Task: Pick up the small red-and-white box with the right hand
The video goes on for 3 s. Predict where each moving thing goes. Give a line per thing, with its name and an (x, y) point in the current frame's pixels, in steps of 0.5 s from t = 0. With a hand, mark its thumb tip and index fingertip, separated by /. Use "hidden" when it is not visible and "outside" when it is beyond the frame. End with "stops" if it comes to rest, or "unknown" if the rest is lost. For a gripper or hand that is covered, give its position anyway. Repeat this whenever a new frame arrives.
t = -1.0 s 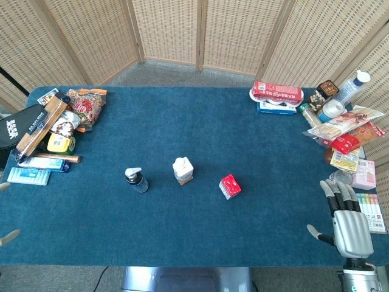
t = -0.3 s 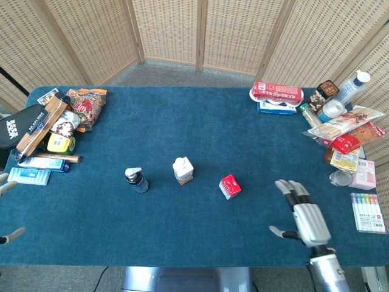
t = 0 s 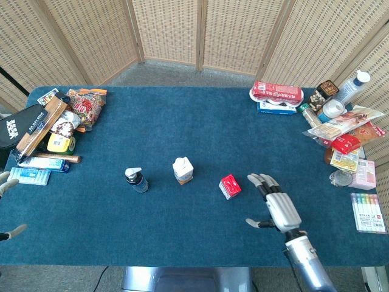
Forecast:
small red-and-white box: (230, 187) (230, 187) (230, 187) (230, 187) (231, 186) (234, 182) (236, 170)
right robot hand: (247, 220)/(248, 176) (226, 207)/(231, 165) (221, 199)/(228, 159) (221, 196)/(229, 158) (225, 194)/(235, 161) (230, 189)/(238, 174) (231, 179)/(240, 163)

